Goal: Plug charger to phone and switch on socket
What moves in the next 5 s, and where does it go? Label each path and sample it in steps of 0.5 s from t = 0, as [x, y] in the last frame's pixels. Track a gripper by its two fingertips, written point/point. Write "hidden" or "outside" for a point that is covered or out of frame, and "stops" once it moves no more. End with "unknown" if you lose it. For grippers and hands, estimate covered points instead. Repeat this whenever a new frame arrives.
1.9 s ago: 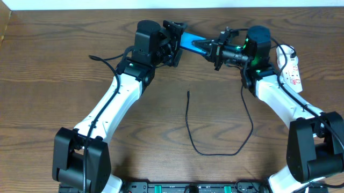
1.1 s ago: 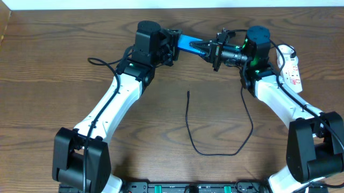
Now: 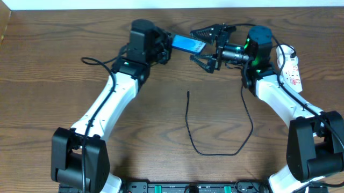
blue Galaxy phone: [181, 42] [154, 47] [140, 53] [134, 53] stops
robot's left gripper: [171, 35]/[171, 34] [152, 34]/[152, 33] [142, 38]/[142, 38] [137, 38]/[137, 37] stops
robot's right gripper: [192, 34]/[191, 56] [207, 33]/[207, 47] [195, 44]/[201, 58] [186, 64]/[205, 74] [184, 88]/[208, 90] [185, 92]/[210, 93] [182, 99]/[203, 98] [183, 102]/[200, 101] [191, 101]/[192, 101] [188, 100]/[195, 100] [191, 99]/[194, 99]

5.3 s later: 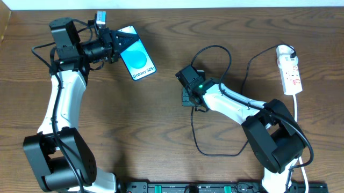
blue Galaxy phone: [134, 53] [134, 53] [134, 52] [133, 51] [133, 50] [138, 46] [144, 41] [145, 39] [146, 40] stops
black charger cable: [238, 105] [243, 110] [244, 112] [241, 109] [238, 106] [233, 102] [230, 97] [225, 93] stops
robot's left gripper: [137, 38]/[137, 37] [137, 38]/[137, 37] [137, 38]/[137, 37] [137, 38]/[137, 37] [137, 37]/[137, 37] [137, 28]/[137, 27] [147, 25]/[147, 24] [146, 22]/[147, 22] [147, 24]/[148, 23] stops
robot's right gripper: [193, 98]/[193, 98] [207, 113]/[207, 113] [201, 118]/[214, 119] [207, 117]/[207, 117] [189, 102]/[189, 102] [177, 93]/[177, 93] [176, 90]/[176, 90] [166, 82]/[166, 82] [163, 82]/[163, 82] stops

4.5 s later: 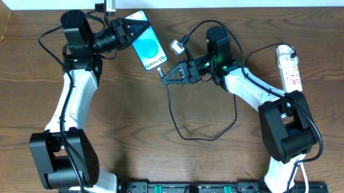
blue Galaxy phone: [146, 40] [148, 41] [149, 41] [149, 41] [149, 41] [148, 39] [151, 41] [140, 33] [140, 28] [140, 28] [144, 28]
black charger cable: [223, 92] [223, 92] [223, 92] [223, 92] [223, 92] [223, 91] [222, 90] [221, 88] [218, 84] stops
robot's left gripper: [148, 24]/[148, 24] [148, 25]/[148, 24] [152, 25]/[152, 25] [152, 25]/[152, 25] [151, 25]/[152, 25] [151, 24]/[151, 23] [154, 25]/[154, 24] [140, 16]/[140, 15] [141, 10]/[141, 10] [141, 10]/[141, 10] [145, 11]/[145, 10]
robot's right gripper: [163, 81]/[163, 81] [163, 81]/[163, 81] [163, 81]/[163, 81] [164, 80]/[164, 80] [165, 79]/[165, 79] [164, 77]/[164, 77] [164, 75]/[164, 75] [163, 73]/[163, 73] [163, 68]/[163, 68] stops

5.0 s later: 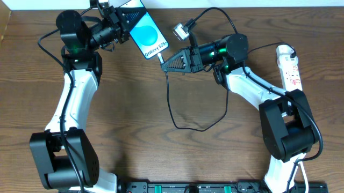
blue Galaxy phone: [144, 28] [144, 29] [147, 30] [148, 31] [148, 32] [148, 32] [148, 31] [147, 31] [148, 37] [149, 36] [124, 30]
black charger cable: [218, 84] [218, 85] [218, 86] [217, 86] [217, 87] [217, 87] [217, 87] [217, 87] [215, 95] [218, 98] [218, 98]
robot's left gripper: [145, 11]/[145, 10] [145, 12]/[145, 11] [151, 13]/[151, 13] [153, 15]/[153, 14] [154, 18]/[154, 18] [155, 22]/[155, 21] [156, 25]/[156, 24] [155, 27]/[155, 27] [157, 33]/[157, 33] [156, 31]/[156, 31] [127, 24]/[127, 23]

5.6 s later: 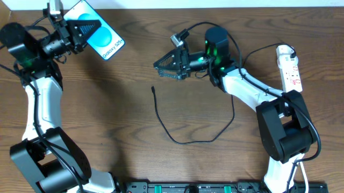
blue Galaxy phone: [95, 30] [90, 32] [88, 32] stops
black charger cable: [218, 98] [218, 98] [218, 98] [218, 98] [218, 98] [218, 98] [218, 98] [218, 98] [219, 99] [218, 95] [215, 90]
robot's left gripper: [100, 23]/[100, 23] [94, 25]/[94, 25] stops
robot's right gripper: [155, 66]/[159, 73] [151, 62]/[165, 71] [149, 76]/[172, 76] [148, 85]/[172, 82] [148, 90]/[168, 86] [149, 92]/[164, 88] [149, 93]/[160, 90] [153, 93]/[156, 92] [156, 95]/[156, 95] [152, 81]/[152, 81] [147, 76]/[147, 76]

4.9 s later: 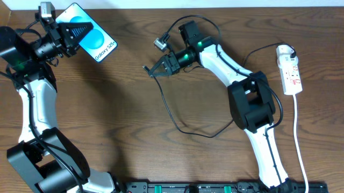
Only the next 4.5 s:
blue Galaxy phone: [87, 32] [86, 32] [86, 32] [87, 33] [91, 33] [93, 32] [93, 32] [96, 32] [93, 32] [90, 31]
black charger cable: [216, 91] [211, 86] [204, 90] [200, 84] [200, 80] stops
robot's left gripper: [92, 26]/[91, 25] [91, 25]/[91, 24] [92, 26]/[92, 26] [92, 26]/[92, 26] [97, 26]/[97, 26] [99, 26]/[99, 26] [99, 26]/[99, 25] [101, 26]/[101, 26] [95, 24]/[95, 24] [95, 25]/[95, 25]
robot's right gripper: [149, 75]/[149, 75] [143, 70]/[143, 70] [127, 87]/[127, 87] [122, 76]/[122, 76] [125, 66]/[125, 66] [126, 65]/[126, 65] [126, 64]/[126, 64] [125, 61]/[125, 61] [125, 64]/[125, 64] [123, 67]/[123, 67]

